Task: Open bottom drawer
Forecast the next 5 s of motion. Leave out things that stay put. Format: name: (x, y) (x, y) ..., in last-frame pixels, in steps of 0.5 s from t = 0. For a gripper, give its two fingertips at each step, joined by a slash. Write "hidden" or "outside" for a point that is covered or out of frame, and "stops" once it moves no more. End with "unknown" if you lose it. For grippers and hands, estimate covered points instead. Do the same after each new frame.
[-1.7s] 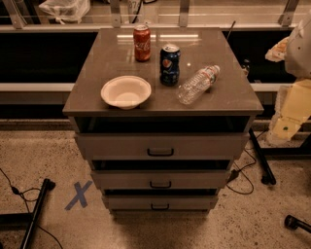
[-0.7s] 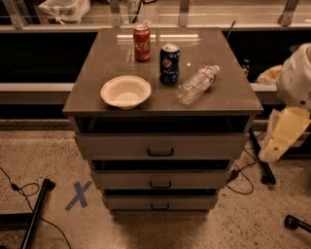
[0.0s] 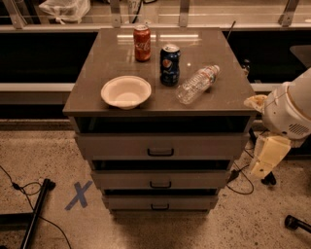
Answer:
robot gripper: (245, 102)/(254, 176) (238, 127)/(245, 193) (234, 140)/(241, 204) (231, 142)/(240, 206) (228, 144)/(239, 208) (221, 152)/(235, 214) (215, 159)/(230, 219) (209, 165)/(227, 224) (206, 171)/(228, 227) (204, 178)/(227, 233) (207, 183)/(229, 236)

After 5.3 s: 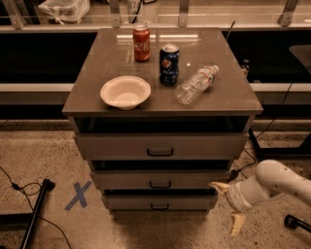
robot gripper: (209, 184)/(232, 235) (207, 186)/(228, 238) (205, 195)/(219, 246) (203, 195)/(216, 245) (201, 196)/(213, 245) (198, 196)/(208, 244) (194, 196)/(204, 243) (194, 194)/(202, 238) (194, 192)/(200, 233) (195, 191)/(197, 227) (190, 193)/(191, 219)

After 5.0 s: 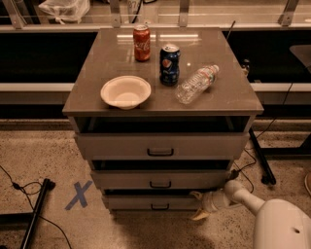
gray drawer with black handle: (160, 200) (160, 203) (160, 205) (160, 206) (160, 206) (160, 206) (160, 207) (160, 211) (160, 213) stops
robot gripper: (190, 193)/(191, 219) (190, 197)/(191, 220) (190, 202)/(192, 221) (190, 196)/(196, 230) (192, 191)/(198, 233) (191, 196)/(196, 234) (190, 203)/(191, 229) (190, 210)/(193, 230) (191, 212)/(194, 234) (191, 212)/(196, 238) (191, 210)/(197, 241)

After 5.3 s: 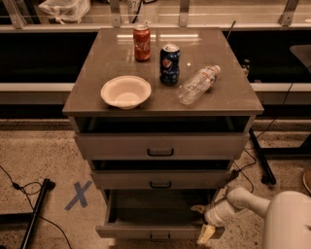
robot gripper: (191, 209)/(199, 243) (191, 207)/(200, 245) (192, 205)/(202, 247) (192, 203)/(203, 246) (194, 202)/(202, 242) (195, 211)/(198, 224) (195, 214)/(196, 218) (190, 213)/(190, 217) (186, 212)/(187, 216) (184, 212)/(185, 216) (183, 215)/(184, 219)

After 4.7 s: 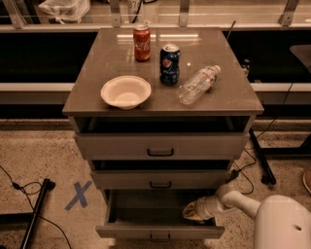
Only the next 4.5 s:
gray drawer with black handle: (160, 215) (160, 216) (160, 218) (160, 220) stops
robot gripper: (183, 213)/(184, 216) (183, 217)/(185, 221) (184, 223)/(186, 227) (186, 228)/(187, 232) (187, 231)/(188, 236) (188, 231)/(189, 236) (191, 225)/(192, 229) stops

